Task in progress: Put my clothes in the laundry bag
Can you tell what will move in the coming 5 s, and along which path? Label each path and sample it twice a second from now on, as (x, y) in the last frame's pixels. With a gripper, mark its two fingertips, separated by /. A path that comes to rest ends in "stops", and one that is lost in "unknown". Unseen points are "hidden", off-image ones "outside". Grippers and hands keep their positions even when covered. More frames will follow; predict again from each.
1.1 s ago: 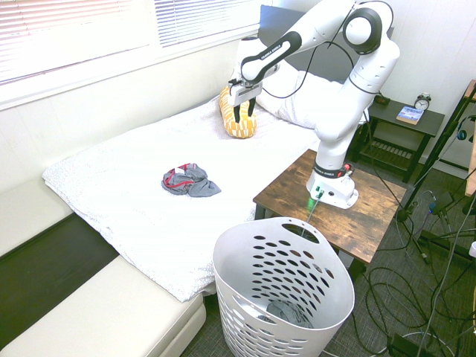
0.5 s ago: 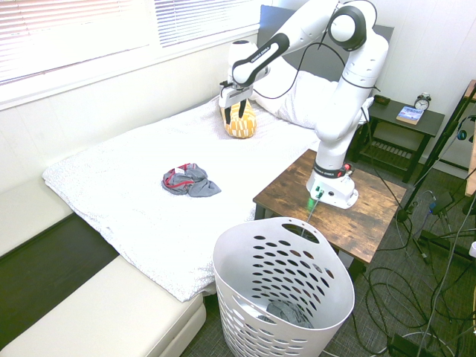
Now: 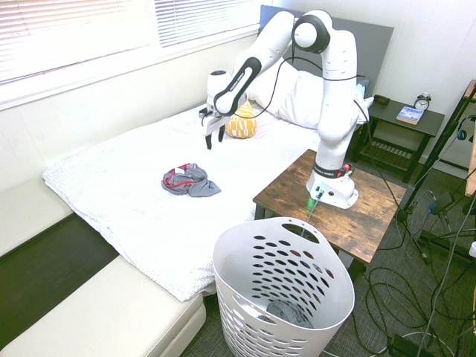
gray shirt with red trim: (190, 181) (190, 181) (190, 181) (190, 181) (190, 181) (190, 181) (187, 180) (185, 177) (184, 172) (183, 177) (213, 185)
robot gripper: (210, 150)/(220, 142) (206, 178)/(216, 169) (203, 192)/(213, 183) (202, 193)/(210, 185) (202, 193)/(208, 186) (204, 191)/(206, 188) (200, 179)/(202, 177) (190, 151)/(192, 149) (177, 117)/(179, 114) (178, 102)/(179, 99) (222, 104)/(220, 101)

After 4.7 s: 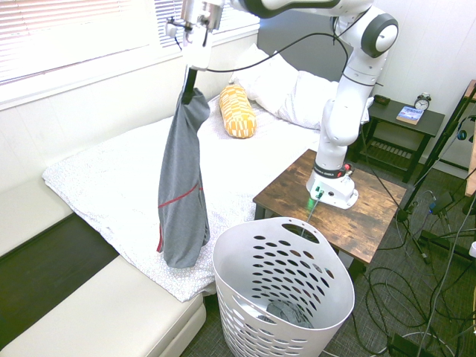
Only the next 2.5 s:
gray shirt with red trim: (183, 184) (239, 186) (253, 213) (264, 257) (270, 314) (268, 316)
robot gripper: (186, 104)/(185, 101) (254, 103)/(251, 100) (278, 143)/(275, 140) (295, 174)/(289, 170) (292, 175)/(282, 166) (267, 164)/(254, 150)

